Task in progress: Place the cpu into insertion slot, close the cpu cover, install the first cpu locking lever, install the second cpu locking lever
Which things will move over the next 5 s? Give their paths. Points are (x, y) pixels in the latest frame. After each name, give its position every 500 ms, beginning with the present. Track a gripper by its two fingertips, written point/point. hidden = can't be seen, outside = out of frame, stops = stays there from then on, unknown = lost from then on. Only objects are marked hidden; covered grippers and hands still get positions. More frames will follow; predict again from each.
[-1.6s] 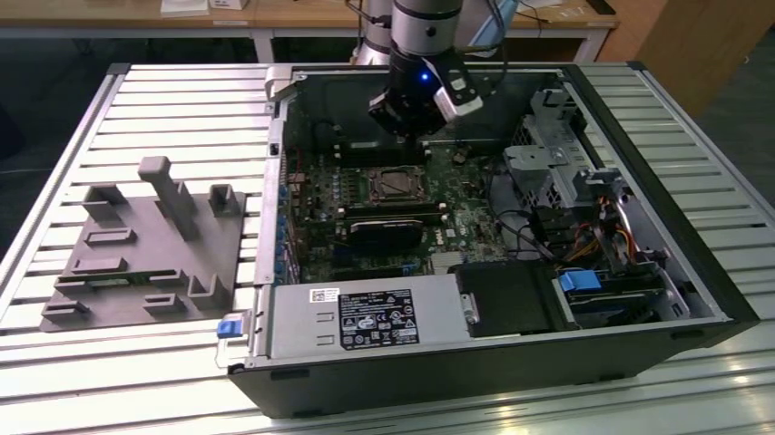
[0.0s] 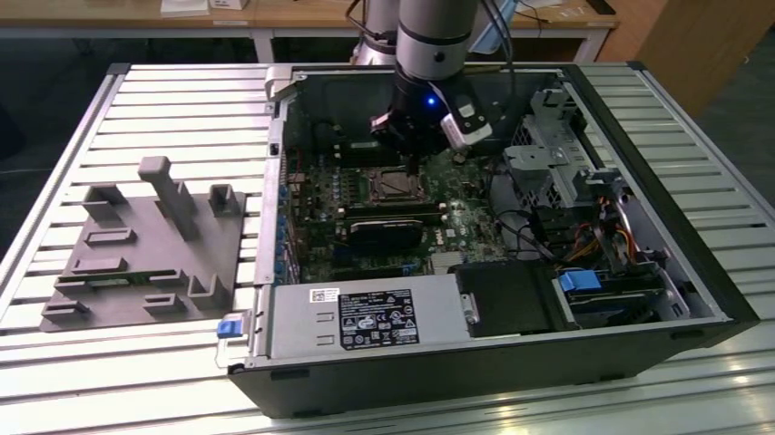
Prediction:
gripper: (412, 177)/(411, 177) (413, 182)/(412, 182) (413, 187)/(413, 187) (414, 191)/(413, 191) (413, 195)/(412, 195) (410, 198)/(409, 198) (402, 199)/(402, 199) (398, 200)/(397, 200) (396, 204)/(396, 204) (393, 205)/(393, 205) (389, 206)/(389, 206)

